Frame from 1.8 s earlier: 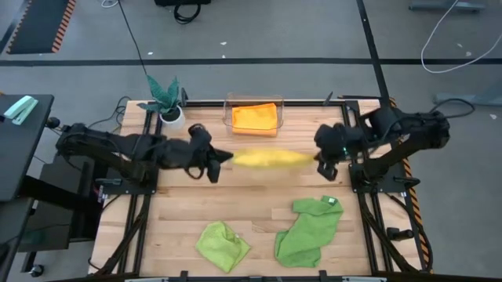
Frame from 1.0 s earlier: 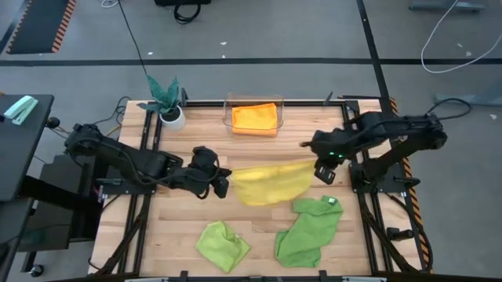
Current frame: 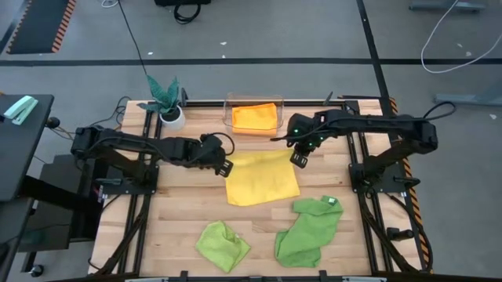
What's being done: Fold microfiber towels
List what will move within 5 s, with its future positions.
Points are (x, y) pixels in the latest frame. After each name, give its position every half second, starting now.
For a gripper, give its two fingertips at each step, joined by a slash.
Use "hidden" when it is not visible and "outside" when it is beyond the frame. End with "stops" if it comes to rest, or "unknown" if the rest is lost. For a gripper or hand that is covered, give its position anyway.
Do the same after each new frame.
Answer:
yellow microfiber towel: (261, 176) (261, 180) (261, 184) (261, 187) (262, 188) (263, 189) stops
robot's left gripper: (222, 159)/(222, 159) (225, 155)/(225, 155) (226, 174)/(226, 174) (229, 188)/(229, 188) (232, 197)/(232, 197) (230, 200)/(233, 202) (229, 205)/(232, 208) (225, 200)/(228, 203) (223, 190)/(228, 190) stops
robot's right gripper: (296, 152)/(296, 152) (293, 155)/(293, 155) (295, 172)/(295, 172) (296, 186)/(296, 186) (296, 189)/(296, 188) (302, 194)/(303, 192) (301, 201)/(302, 197) (302, 187)/(304, 183) (297, 185)/(299, 183) (297, 182)/(299, 180) (297, 176)/(299, 174)

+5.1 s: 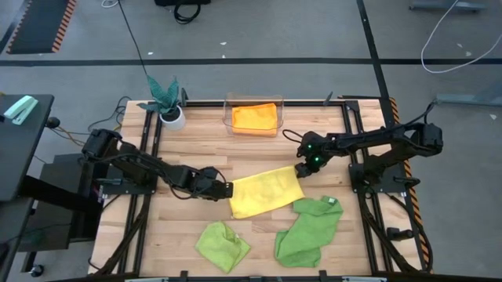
yellow microfiber towel: (265, 192) (265, 192) (265, 192) (265, 192) (265, 192) (266, 190) (266, 188) (268, 186) (271, 183) stops
robot's left gripper: (221, 194)/(228, 194) (224, 197)/(232, 196) (225, 195)/(233, 194) (227, 194)/(234, 193) (228, 194)/(235, 193) (230, 191)/(233, 191) (235, 183)/(236, 183) (249, 178)/(250, 178) (257, 172)/(257, 172) (267, 176)/(267, 176) (279, 175)/(279, 175)
robot's right gripper: (297, 177)/(299, 176) (296, 180)/(299, 178) (295, 179)/(298, 177) (294, 178)/(297, 177) (294, 181)/(296, 180) (292, 181)/(294, 180) (293, 177)/(293, 177) (287, 176)/(287, 176) stops

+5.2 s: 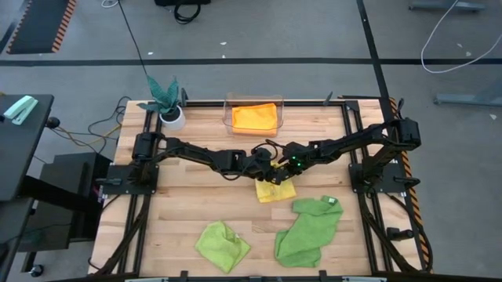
robot's left gripper: (278, 174)/(278, 174) (277, 172)/(277, 172) (277, 168)/(277, 168) (278, 171)/(278, 171) (283, 170)/(284, 170) (289, 173)/(292, 174) (278, 171)/(282, 173) (248, 171)/(252, 174) (251, 168)/(255, 168) (252, 174)/(257, 174) (252, 180)/(260, 179)
robot's right gripper: (284, 173)/(284, 173) (287, 169)/(289, 168) (287, 168)/(290, 167) (291, 158)/(294, 156) (292, 157)/(295, 155) (292, 155)/(296, 153) (299, 156)/(303, 154) (304, 167)/(307, 165) (309, 175)/(311, 172) stops

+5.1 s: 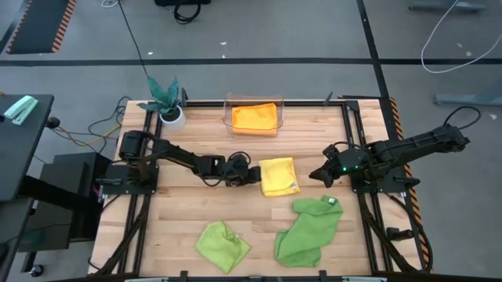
robot's left gripper: (255, 181)/(262, 179) (266, 181)/(273, 180) (267, 175)/(273, 174) (268, 175)/(273, 174) (269, 171)/(272, 170) (269, 170)/(272, 171) (268, 171)/(273, 172) stops
robot's right gripper: (309, 176)/(311, 174) (308, 175)/(310, 173) (308, 175)/(310, 173) (308, 175)/(310, 173) (309, 177)/(312, 175) (306, 179)/(308, 180) (305, 169)/(309, 171) (304, 172)/(309, 174) (300, 172)/(304, 173) (295, 173)/(300, 174) (295, 172)/(299, 173)

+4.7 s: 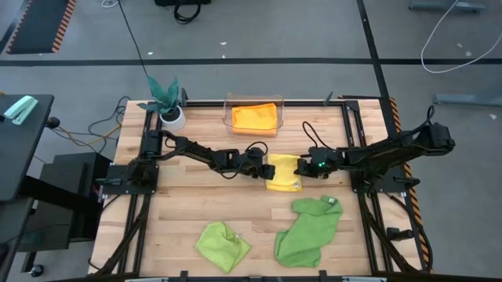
yellow microfiber towel: (284, 172) (284, 172) (283, 172) (280, 167) (275, 156) (271, 135) (264, 109) (257, 105) (264, 104) (268, 106) (259, 112)
robot's left gripper: (269, 173)/(274, 174) (272, 172)/(274, 173) (273, 171)/(273, 172) (275, 167)/(275, 167) (270, 155)/(271, 155) (264, 132)/(264, 132) (254, 107)/(254, 107) (257, 103)/(257, 103) (264, 95)/(265, 95) (266, 101)/(266, 101) (251, 107)/(251, 107)
robot's right gripper: (295, 173)/(300, 174) (296, 172)/(299, 173) (297, 170)/(298, 170) (290, 166)/(290, 166) (283, 157)/(283, 157) (279, 134)/(279, 134) (278, 107)/(278, 107) (261, 111)/(261, 111) (273, 102)/(273, 102) (278, 105)/(278, 105) (269, 115)/(269, 115)

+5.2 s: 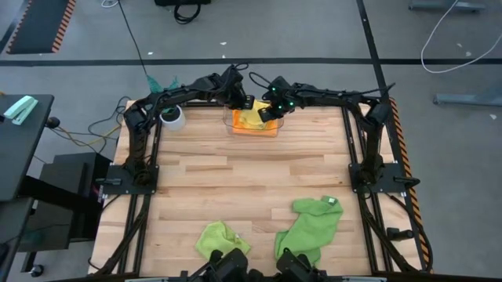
robot's left gripper: (246, 108)/(246, 108) (242, 114)/(244, 114) (234, 114)/(239, 114) (230, 107)/(235, 107) (220, 117)/(225, 120) (213, 159)/(217, 164) (208, 205)/(213, 208) (207, 234)/(212, 235) (204, 231)/(210, 232) (204, 229)/(210, 229) (212, 225)/(217, 225)
robot's right gripper: (265, 118)/(265, 118) (265, 113)/(268, 112) (266, 112)/(270, 111) (264, 116)/(268, 114) (270, 114)/(274, 111) (299, 148)/(302, 143) (315, 179)/(317, 173) (315, 182)/(317, 177) (313, 182)/(315, 177) stops

